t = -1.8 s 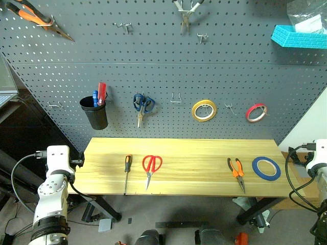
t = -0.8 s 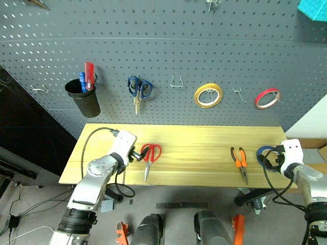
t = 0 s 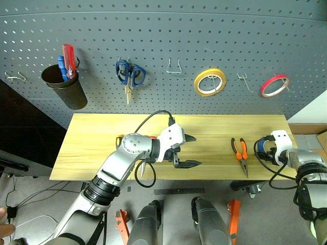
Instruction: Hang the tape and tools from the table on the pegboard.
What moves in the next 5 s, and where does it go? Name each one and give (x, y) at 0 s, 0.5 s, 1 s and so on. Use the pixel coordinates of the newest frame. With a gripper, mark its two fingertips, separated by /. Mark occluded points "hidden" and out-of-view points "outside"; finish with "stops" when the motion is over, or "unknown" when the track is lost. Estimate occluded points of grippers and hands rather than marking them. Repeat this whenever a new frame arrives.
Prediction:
blue tape roll: (269, 150) (269, 150) (275, 125) (263, 98) (244, 86) (238, 84) stops
orange and black pliers: (241, 155) (241, 156) (240, 154) (240, 154) (241, 154) (241, 154) (240, 154) (239, 153) (207, 126) (188, 96) (177, 65)
left gripper: (197, 139)/(202, 163) (194, 141)/(199, 164) (198, 123)/(206, 146) (201, 110)/(211, 133) (193, 107)/(202, 129) (183, 112)/(190, 135) (181, 115)/(186, 138) (181, 115)/(186, 137) (155, 109)/(168, 127) (144, 102)/(160, 118) (142, 95)/(159, 111)
right gripper: (255, 154)/(273, 150) (261, 155)/(266, 151) (261, 140)/(266, 137) (246, 114)/(252, 111) (228, 113)/(243, 105) (228, 139)/(246, 133) (230, 157)/(246, 156) (235, 155)/(242, 155) (204, 131)/(211, 128) (185, 104)/(192, 101) (174, 76)/(181, 73)

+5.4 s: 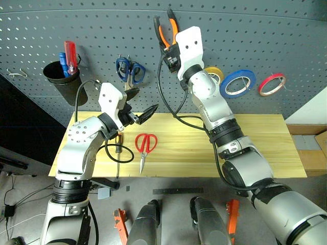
orange and black pliers: (169, 40) (174, 57) (175, 60) stops
red-handled scissors: (145, 151) (144, 151) (144, 151) (145, 150) (144, 141) (140, 125) (130, 100) (127, 86) (128, 85) (127, 81) (128, 81)
left gripper: (140, 89)/(158, 105) (138, 103)/(156, 116) (134, 139)/(150, 146) (137, 157)/(148, 158) (137, 147)/(144, 147) (134, 130)/(140, 133) (124, 105)/(131, 109) (119, 92)/(129, 97) (118, 109)/(132, 112) (108, 144)/(123, 142) (109, 147)/(124, 146)
right gripper: (165, 53)/(172, 51) (164, 85)/(181, 74) (160, 132)/(175, 115) (157, 150)/(171, 132) (163, 148)/(176, 128) (171, 145)/(182, 119) (173, 136)/(184, 109) (171, 124)/(183, 97) (166, 119)/(182, 92) (164, 135)/(180, 114) (155, 140)/(170, 119)

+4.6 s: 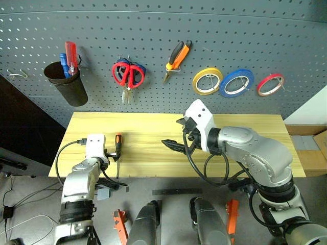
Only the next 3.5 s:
blue tape roll: (237, 83) (236, 83) (235, 83) (238, 85) (241, 88) (242, 89) (240, 88) (235, 90)
orange and black pliers: (177, 60) (176, 60) (174, 60) (179, 61) (184, 63) (184, 64) (183, 64) (179, 69)
red-handled scissors: (128, 80) (128, 81) (126, 81) (132, 81) (136, 81) (136, 82) (134, 82) (134, 86)
black and orange screwdriver: (119, 153) (121, 153) (118, 148) (90, 115) (54, 52) (46, 26) hidden (66, 76)
left gripper: (104, 148)/(119, 145) (111, 146)/(125, 146) (112, 144)/(120, 143) (88, 114)/(94, 114) (51, 49)/(58, 49) (43, 23)/(51, 22) (43, 22)/(64, 22) (94, 68)/(116, 72)
right gripper: (161, 141)/(176, 121) (154, 139)/(168, 118) (151, 136)/(165, 114) (137, 118)/(151, 88) (124, 90)/(139, 55) (121, 75)/(138, 42) (122, 76)/(140, 43) (150, 105)/(167, 78)

